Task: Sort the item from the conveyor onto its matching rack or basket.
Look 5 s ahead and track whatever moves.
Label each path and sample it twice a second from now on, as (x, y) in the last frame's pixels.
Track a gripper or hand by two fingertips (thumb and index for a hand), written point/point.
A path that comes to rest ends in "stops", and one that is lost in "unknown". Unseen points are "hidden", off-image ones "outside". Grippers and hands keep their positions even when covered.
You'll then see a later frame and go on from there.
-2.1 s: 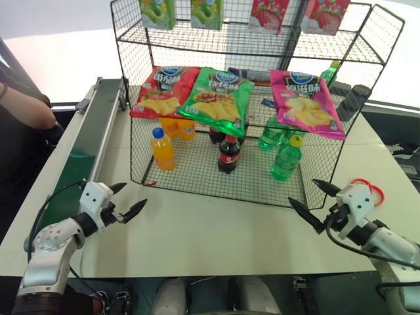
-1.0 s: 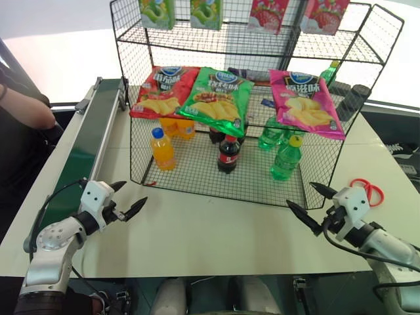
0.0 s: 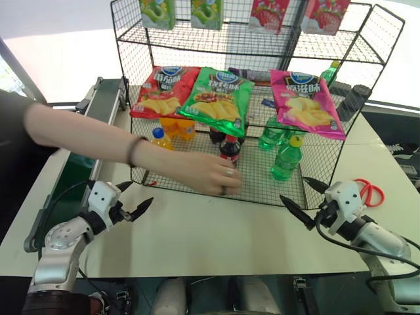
green soda bottle with yellow cap: (286, 159) (264, 162) (236, 165) (209, 168) (178, 173) (205, 175) (81, 122) (73, 64) (96, 70) (91, 77) (85, 88)
green chip bag: (217, 100) (213, 98) (208, 97) (203, 95) (204, 98) (215, 97) stops
left gripper: (133, 181)/(154, 197) (134, 181)/(155, 196) (135, 180)/(155, 196) (135, 180)/(156, 196) (135, 180)/(156, 196) (135, 180)/(156, 196) (135, 180)/(156, 196) (129, 179)/(150, 193) (83, 156)/(111, 160) (49, 165)/(81, 163) (48, 167)/(80, 162)
right gripper: (280, 194)/(303, 177) (280, 195)/(303, 177) (280, 196)/(303, 178) (280, 197)/(303, 179) (280, 197)/(303, 179) (279, 196)/(303, 178) (277, 197)/(301, 179) (275, 195)/(297, 177) (250, 196)/(269, 174) (207, 213)/(222, 185) (204, 214)/(219, 184)
human hand: (228, 173)/(241, 173) (233, 168)/(251, 161) (215, 157)/(239, 142) (197, 146)/(226, 122) (167, 150)/(209, 121) (193, 150)/(233, 118) (49, 102)/(89, 72) (55, 55)/(71, 34) (81, 60)/(99, 49) (41, 86)/(54, 72) (44, 126)/(49, 119)

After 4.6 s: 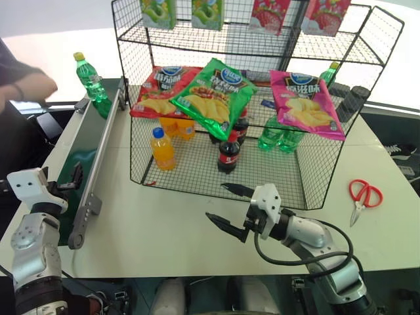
green soda bottle with yellow cap: (90, 79) (84, 91) (78, 102) (71, 116) (62, 133) (53, 151) (44, 160) (81, 162) (177, 174) (212, 181) (227, 179)
left gripper: (47, 167)/(79, 162) (48, 167)/(80, 162) (49, 168)/(80, 163) (50, 169)/(81, 163) (50, 169)/(80, 164) (47, 168)/(77, 163) (41, 167)/(73, 160) (77, 168)/(105, 167) (172, 174)/(190, 191) (208, 177)/(221, 201) (212, 178)/(223, 204)
right gripper: (205, 213)/(220, 184) (203, 214)/(218, 184) (202, 215)/(216, 184) (201, 216)/(214, 183) (200, 216)/(213, 183) (199, 216)/(212, 183) (199, 217)/(212, 183) (200, 213)/(213, 180) (201, 203)/(214, 171) (203, 198)/(220, 168) (214, 190)/(233, 165)
human hand: (45, 105)/(56, 90) (44, 132)/(47, 127) (43, 159)/(38, 163) (42, 175)/(33, 185) (42, 174)/(33, 184) (41, 173)/(33, 184) (40, 173)/(32, 184) (40, 173)/(30, 185) (38, 175)/(27, 188) stops

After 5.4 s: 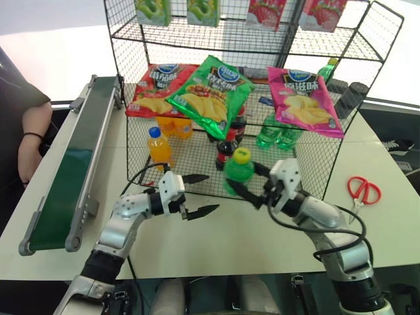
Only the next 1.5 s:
green soda bottle with yellow cap: (238, 172) (281, 164) (287, 161) (285, 161)
left gripper: (209, 177)/(220, 205) (200, 176)/(213, 201) (199, 173)/(214, 198) (199, 171)/(214, 197)
right gripper: (226, 179)/(245, 161) (268, 163)/(291, 157) (275, 157)/(300, 156) (273, 156)/(301, 156)

